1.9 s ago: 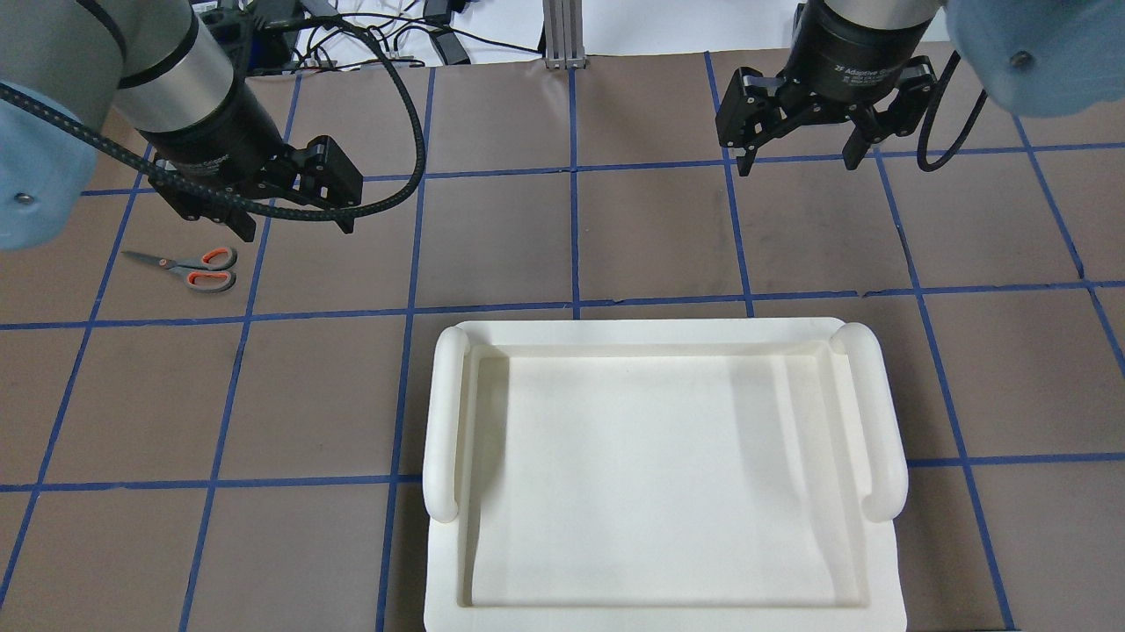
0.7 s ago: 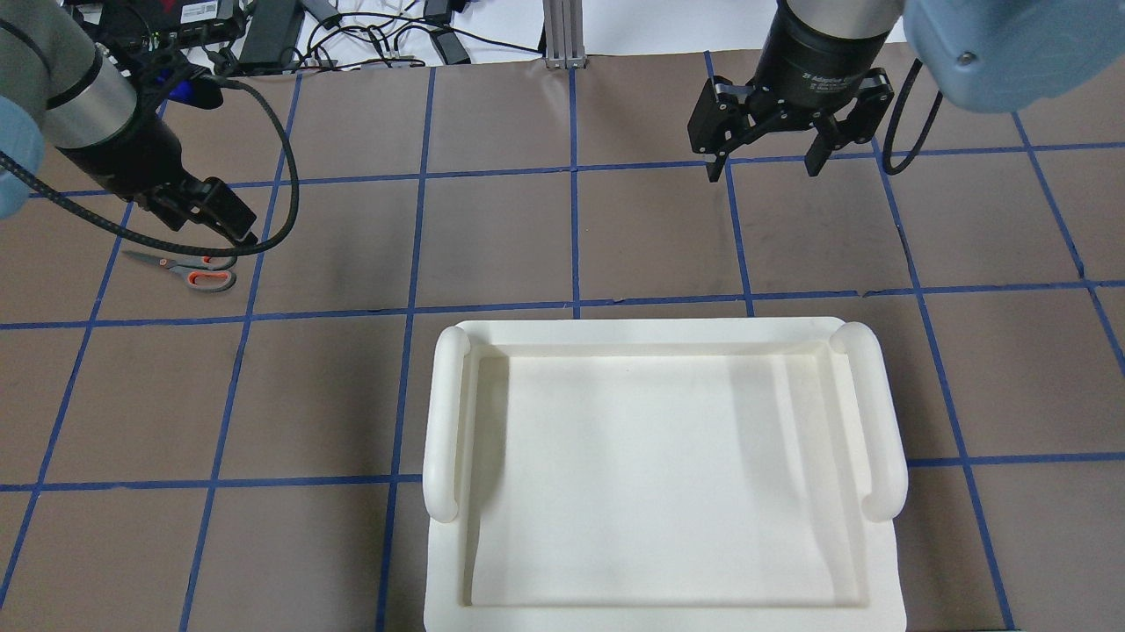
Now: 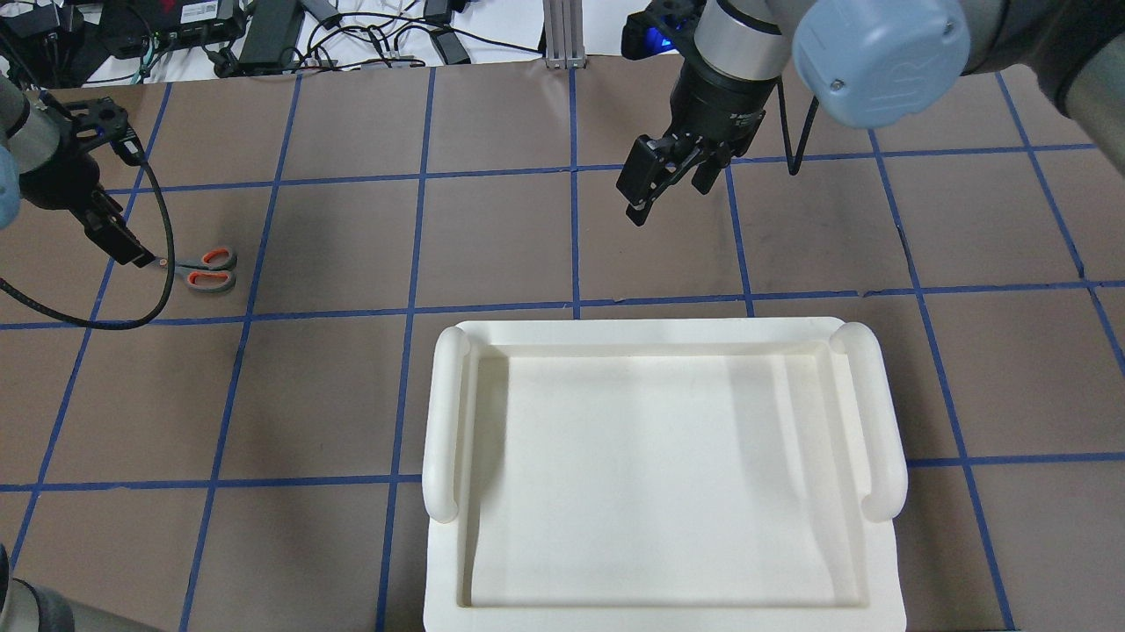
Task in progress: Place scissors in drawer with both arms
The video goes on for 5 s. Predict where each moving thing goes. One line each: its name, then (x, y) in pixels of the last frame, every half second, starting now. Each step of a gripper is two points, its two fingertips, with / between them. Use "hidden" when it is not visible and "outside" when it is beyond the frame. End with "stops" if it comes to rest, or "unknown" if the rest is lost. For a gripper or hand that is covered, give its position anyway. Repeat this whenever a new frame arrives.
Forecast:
robot's left gripper: (120, 218)/(150, 262) (116, 223)/(129, 271) (153, 234)/(148, 284) (179, 243)/(164, 291) (186, 248)/(170, 291) (188, 257)/(177, 288) (191, 264)/(184, 281) (190, 263)/(184, 280) (187, 261)/(181, 278) (186, 258)/(180, 275) (181, 249)/(175, 266)
robot's right gripper: (637, 218)/(697, 190) (619, 282)/(638, 233) (631, 315)/(621, 268) (639, 328)/(626, 285) (642, 347)/(632, 304) (644, 359)/(634, 317) (642, 359)/(634, 320) (640, 357)/(636, 329) (639, 348)/(634, 322) (642, 333)/(638, 309) (633, 305)/(628, 281)

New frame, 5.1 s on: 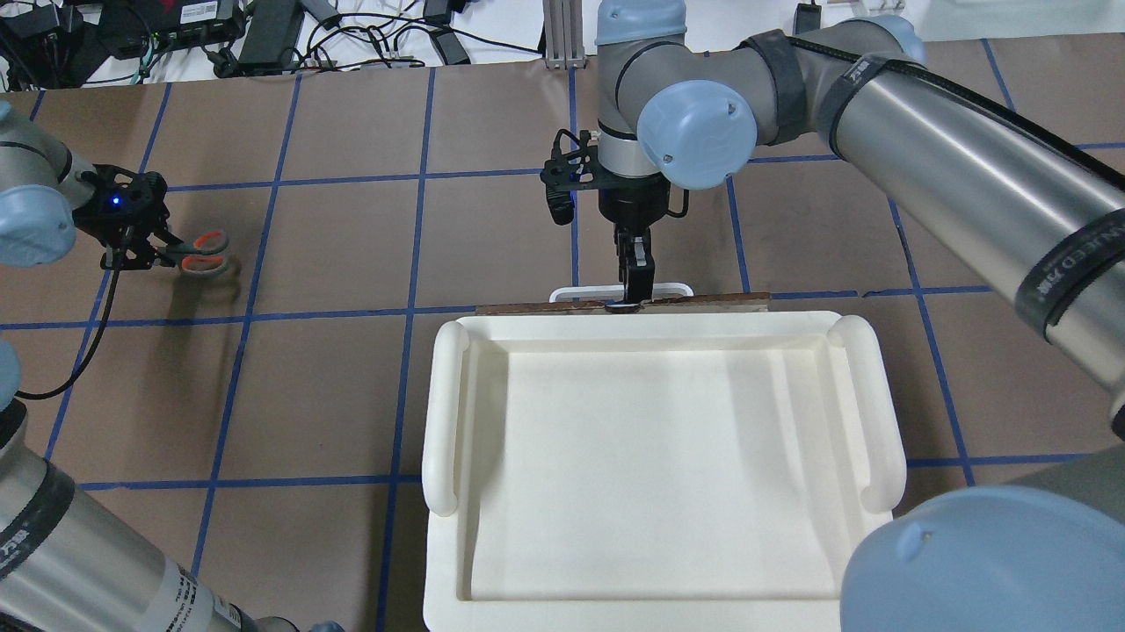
scissors with orange and grey handles: (181, 253) (189, 239) (206, 224) (219, 214) (223, 212) (228, 211) (237, 209) (268, 209) (329, 214) (390, 219) (448, 231)
wooden drawer with white handle: (626, 365) (623, 341) (621, 324) (620, 314) (618, 303) (617, 293) stops
robot's left gripper: (181, 246)/(175, 263) (190, 233)/(184, 251) (209, 220)/(202, 238) (222, 209)/(215, 229) (222, 208)/(216, 227) (229, 207)/(222, 226) (243, 204)/(237, 224) (249, 204)/(243, 224) (288, 203)/(283, 223) (355, 211)/(354, 232) (461, 235)/(462, 257)
robot's right gripper: (631, 298)/(627, 274) (628, 277)/(624, 254) (625, 262)/(620, 239) (623, 250)/(619, 227) (620, 240)/(616, 217) (617, 231)/(613, 208) (623, 225)/(619, 200) (633, 216)/(627, 167) (672, 166)/(675, 104) (742, 155)/(786, 90) (765, 196)/(856, 161)

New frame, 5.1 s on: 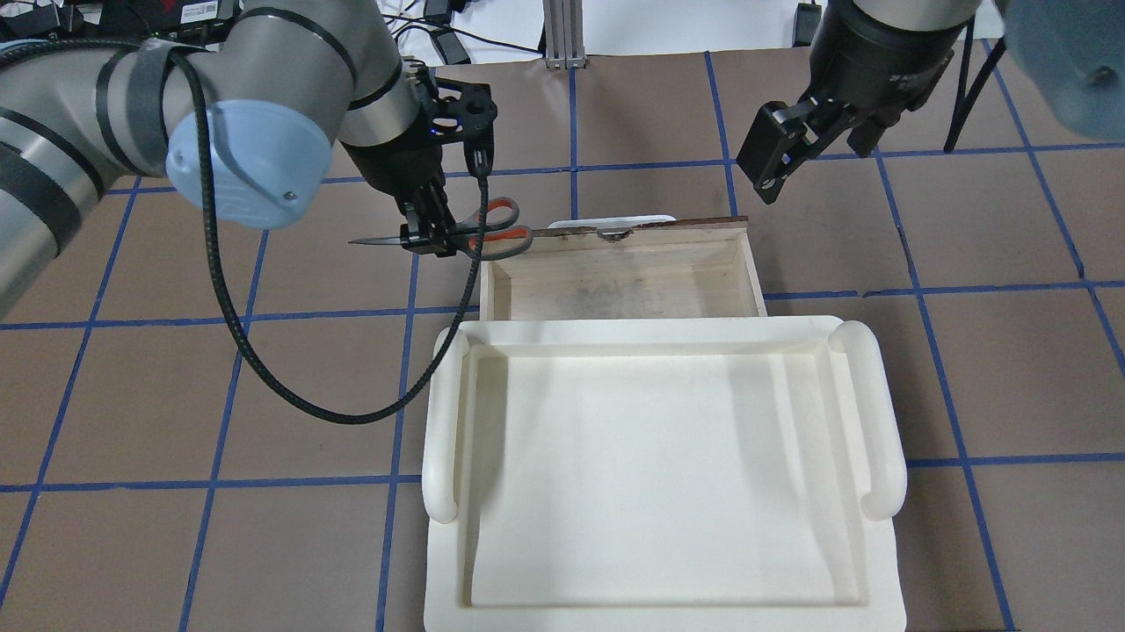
scissors with orange and grey handles: (462, 235) (563, 256) (593, 275) (614, 295) (623, 306) stops
robot's left gripper: (483, 239)/(483, 262) (553, 252)/(554, 275) (581, 273)/(583, 295) (599, 291)/(600, 313) (611, 307)/(611, 329) (612, 302)/(614, 337) (603, 277)/(606, 344) (550, 249)/(557, 318) (406, 193)/(429, 255) (320, 168)/(380, 204) (274, 160)/(356, 176)

